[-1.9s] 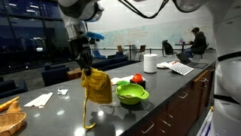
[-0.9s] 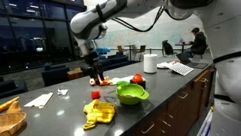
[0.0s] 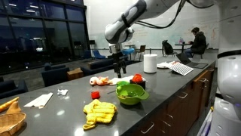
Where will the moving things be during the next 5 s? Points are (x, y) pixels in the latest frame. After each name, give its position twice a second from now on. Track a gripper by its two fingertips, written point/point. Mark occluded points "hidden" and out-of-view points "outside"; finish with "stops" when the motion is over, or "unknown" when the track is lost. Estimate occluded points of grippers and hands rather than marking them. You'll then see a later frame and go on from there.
gripper: (122, 75)/(118, 79) (139, 62)/(134, 65) (145, 58)/(141, 59) (144, 62)/(137, 63) (143, 64)/(136, 65) (144, 66)/(137, 67) (144, 70)/(138, 71) (141, 69)/(134, 71) (137, 72)/(134, 73) (135, 72)/(135, 72) (136, 73)/(136, 73)

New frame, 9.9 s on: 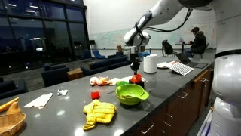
gripper: (136, 75)/(136, 75) (135, 72)/(135, 72) (133, 69)/(133, 69) (133, 66)/(132, 67) (147, 58)/(142, 59) (149, 57)/(142, 58) (137, 65)/(133, 66) (129, 70)/(128, 71) (123, 74)/(125, 73) (119, 78)/(122, 76) (114, 80)/(117, 77)

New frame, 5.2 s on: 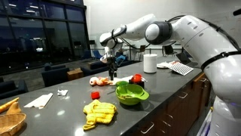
gripper: (113, 80)/(116, 77) (107, 77)/(108, 76) (107, 76)/(107, 76) (110, 78)/(109, 79) (108, 77)/(105, 79) (106, 77)/(103, 80) (103, 79)/(100, 82) (104, 80)/(102, 83) (104, 80)/(103, 82) (104, 81)/(104, 82) (104, 79)/(103, 80)

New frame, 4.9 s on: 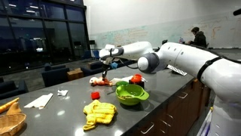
orange and pink plush doll: (100, 81) (99, 75) (102, 66) (115, 54) (128, 49) (135, 50) (138, 51) (139, 54) (141, 67) (148, 74) (155, 79)
gripper: (104, 80)/(103, 81) (102, 73)/(102, 74) (104, 65)/(104, 65) (117, 52)/(116, 53) (129, 45)/(128, 45) (137, 46)/(135, 46) (140, 47)/(138, 47) (141, 47)/(139, 47) (143, 48)/(139, 48) (145, 48)/(137, 47) (145, 47)/(135, 47)

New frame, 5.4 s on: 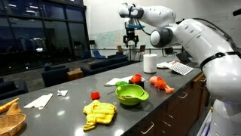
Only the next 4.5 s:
gripper: (138, 47)/(130, 47) (124, 48)/(117, 49) (116, 51)/(108, 53) (111, 56)/(104, 58) (108, 61)/(100, 63) (107, 62)/(100, 64) (107, 60)/(99, 62) (110, 56)/(102, 57) (116, 53)/(108, 55) (116, 53)/(107, 54)

